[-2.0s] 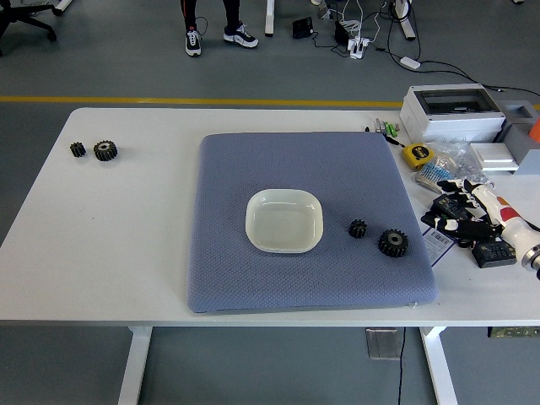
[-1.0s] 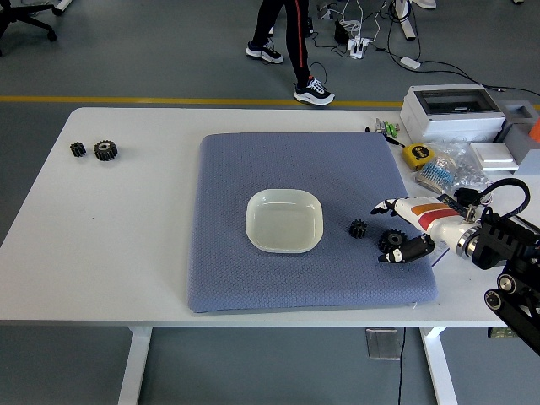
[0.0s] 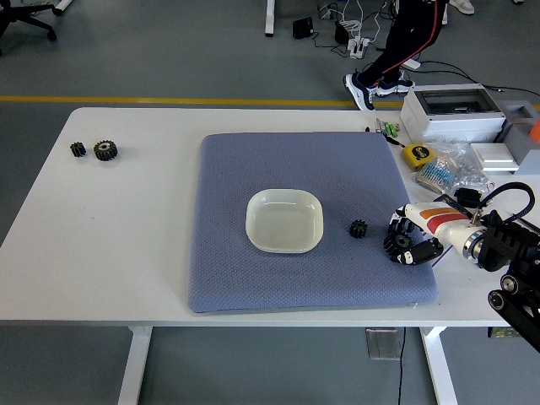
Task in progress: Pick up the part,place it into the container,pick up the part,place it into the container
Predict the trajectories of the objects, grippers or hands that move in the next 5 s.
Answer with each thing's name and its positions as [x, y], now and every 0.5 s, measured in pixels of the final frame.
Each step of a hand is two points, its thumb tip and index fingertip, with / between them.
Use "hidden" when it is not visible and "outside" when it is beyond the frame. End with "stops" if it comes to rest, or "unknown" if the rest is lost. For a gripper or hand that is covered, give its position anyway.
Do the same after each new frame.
large black gear: [397, 245] [394, 243] [393, 242] [394, 242] [395, 243] [393, 237] [384, 219] [365, 202] [316, 202] [300, 200] [283, 209]
white and black robot hand: [391, 257]/[389, 232] [387, 250]/[385, 229] [382, 256]/[375, 221] [381, 261]/[377, 211] [389, 260]/[393, 231] [387, 253]/[392, 224] [379, 237]/[382, 205] [361, 221]/[362, 188] [315, 221]/[311, 187] [298, 219]/[296, 187] [281, 228]/[278, 197]

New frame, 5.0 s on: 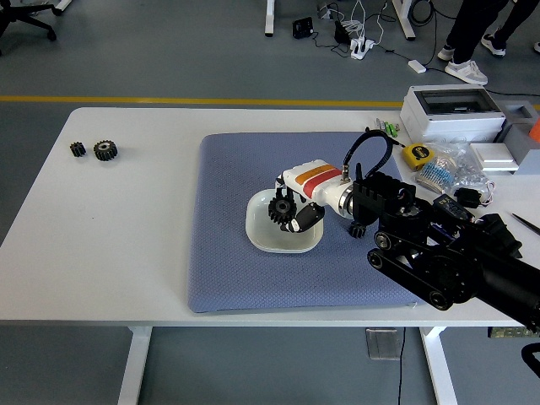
large black gear: [283, 209] [278, 235] stops
small black gear: [358, 229] [358, 229] [358, 229] [358, 229] [359, 229] [362, 230] [354, 225] [313, 208] [273, 215] [256, 232] [265, 222]
white and black robot hand: [281, 228]/[278, 197] [279, 238]/[256, 180] [323, 224]/[312, 170] [346, 242]/[341, 202] [349, 244]/[353, 224] [353, 235]/[359, 222] [345, 231]/[350, 217] [302, 216]/[307, 201] [263, 223]/[265, 208] [264, 237]/[257, 212] [277, 212]/[263, 163]

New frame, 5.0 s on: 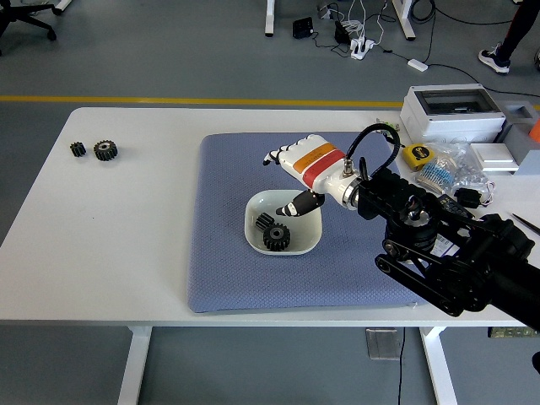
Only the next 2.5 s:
white and black robot hand: [277, 212]/[263, 163] [343, 170]/[348, 121] [482, 158]/[448, 119] [524, 147]/[493, 145] [525, 148]/[494, 146] [532, 160]/[500, 160]

